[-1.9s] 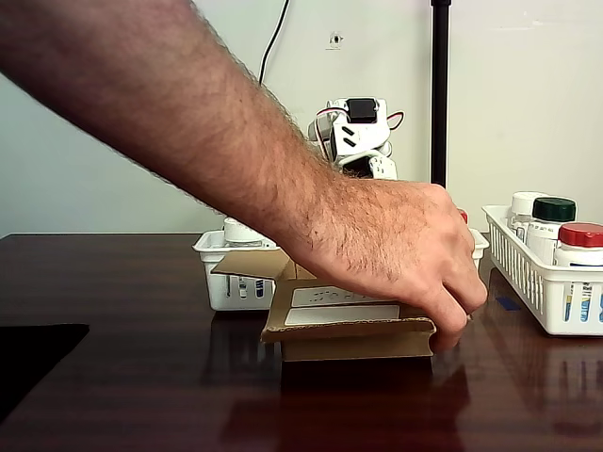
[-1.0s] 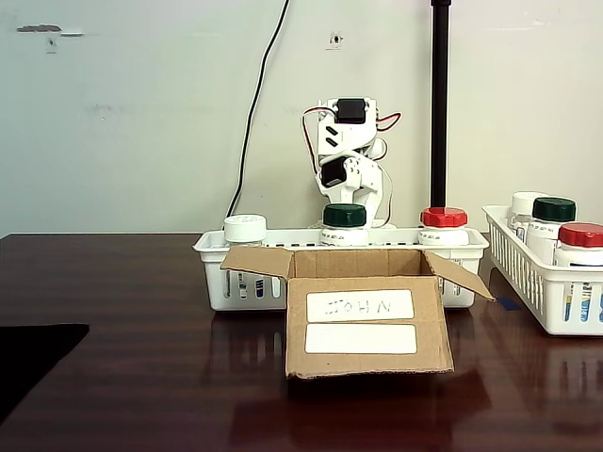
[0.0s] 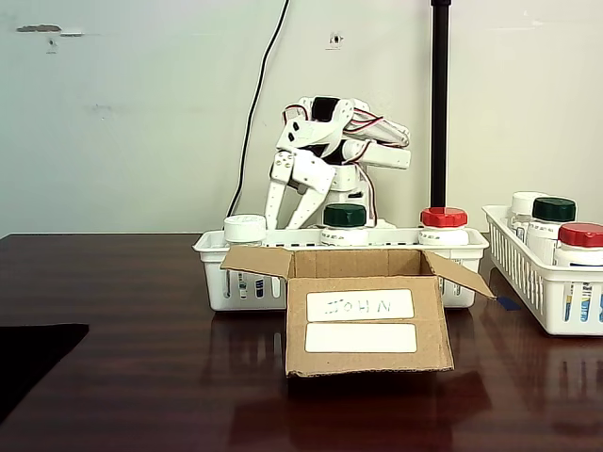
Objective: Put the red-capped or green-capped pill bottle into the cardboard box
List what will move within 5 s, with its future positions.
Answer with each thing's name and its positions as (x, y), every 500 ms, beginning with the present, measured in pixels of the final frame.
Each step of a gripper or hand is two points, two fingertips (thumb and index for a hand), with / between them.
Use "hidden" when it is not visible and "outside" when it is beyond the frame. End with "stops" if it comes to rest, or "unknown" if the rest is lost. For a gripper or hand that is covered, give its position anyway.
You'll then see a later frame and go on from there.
red-capped pill bottle: (443, 254) (443, 254) (443, 254) (443, 254) (443, 254) (443, 254) (443, 254) (441, 239) (391, 223) (345, 256) (336, 282)
green-capped pill bottle: (549, 245) (549, 245) (549, 245) (549, 245) (549, 245) (549, 245) (549, 245) (549, 245) (549, 245) (546, 242) (525, 201)
white robot gripper: (270, 233)/(285, 231) (284, 207)/(293, 210) (358, 159)/(368, 161) (452, 89)/(462, 86) (481, 101)/(501, 98) (510, 113)/(541, 110) (524, 153)/(565, 144) (546, 180)/(584, 173) (552, 206)/(586, 199) (554, 221)/(576, 210) (538, 178)/(558, 173)
human hand: outside outside outside outside outside (310, 131)/(325, 152) (400, 197)/(416, 191) (442, 216)/(457, 196) (385, 197)/(407, 175) (334, 237)/(367, 212) outside

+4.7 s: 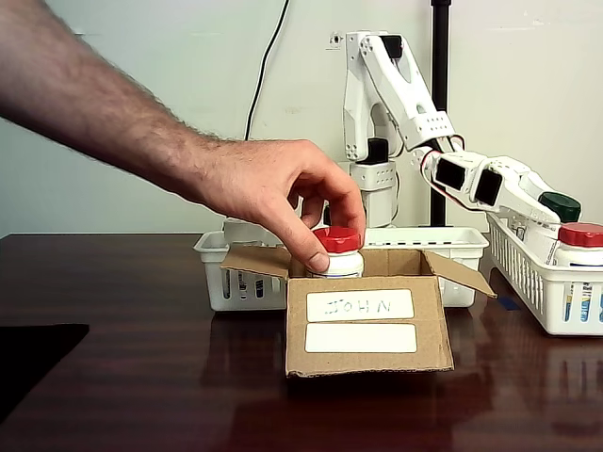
cardboard box: (360, 311) (360, 311) (360, 311) (359, 310) (358, 310) (351, 308) (307, 305) (155, 313) (3, 322) (9, 331) (7, 328)
red-capped pill bottle: (336, 282) (336, 282) (334, 282) (329, 284) (324, 286) (316, 285) (304, 281) hidden hidden hidden hidden
green-capped pill bottle: (545, 240) (512, 175) (475, 154) (431, 197) (386, 240) (357, 263) (352, 258) hidden hidden hidden hidden
white robot gripper: (559, 221)/(571, 209) (523, 149)/(549, 148) (482, 115)/(521, 123) (430, 140)/(483, 152) (379, 164)/(446, 181) (352, 141)/(423, 159) (365, 75)/(421, 91) (384, 129)/(417, 139) (403, 183)/(414, 186) (380, 218)/(390, 219) (364, 237)/(384, 237)
human hand: (324, 268)/(361, 242) outside outside outside outside outside (263, 248)/(254, 307) outside outside outside outside

